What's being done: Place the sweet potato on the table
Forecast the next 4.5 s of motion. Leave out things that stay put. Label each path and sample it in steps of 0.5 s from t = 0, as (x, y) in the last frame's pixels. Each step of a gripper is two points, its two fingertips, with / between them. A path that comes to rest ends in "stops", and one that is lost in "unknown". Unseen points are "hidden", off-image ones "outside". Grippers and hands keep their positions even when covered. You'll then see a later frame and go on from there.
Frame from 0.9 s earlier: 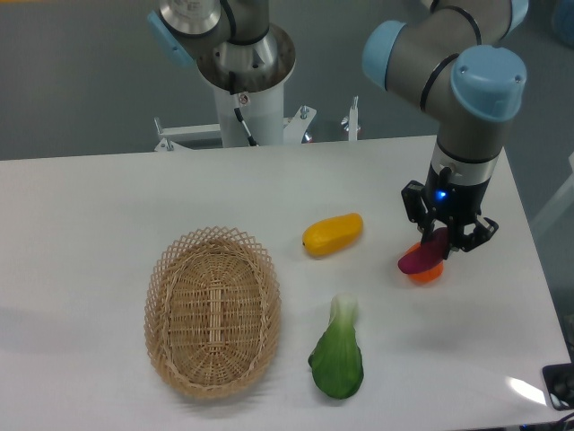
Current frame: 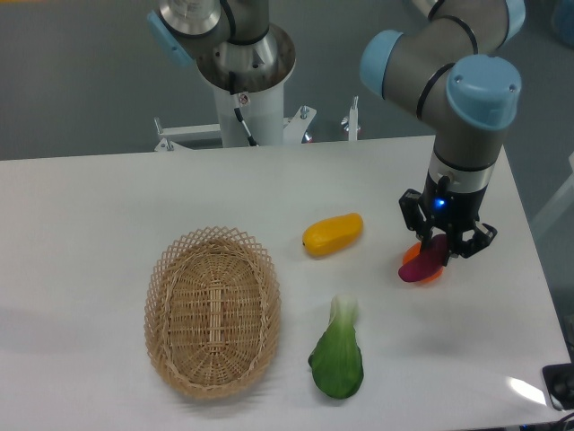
purple sweet potato: (424, 260) (423, 289) (423, 312) (409, 326) (402, 323) (396, 321) stops
gripper: (442, 259)/(427, 252) (438, 285)/(423, 280) (439, 308)/(425, 303) (426, 322)/(413, 316) (414, 316)/(402, 310) (421, 317)/(392, 303) (448, 318)/(399, 297) (500, 295)/(441, 278) (557, 194)/(504, 169) (563, 171)/(515, 144)

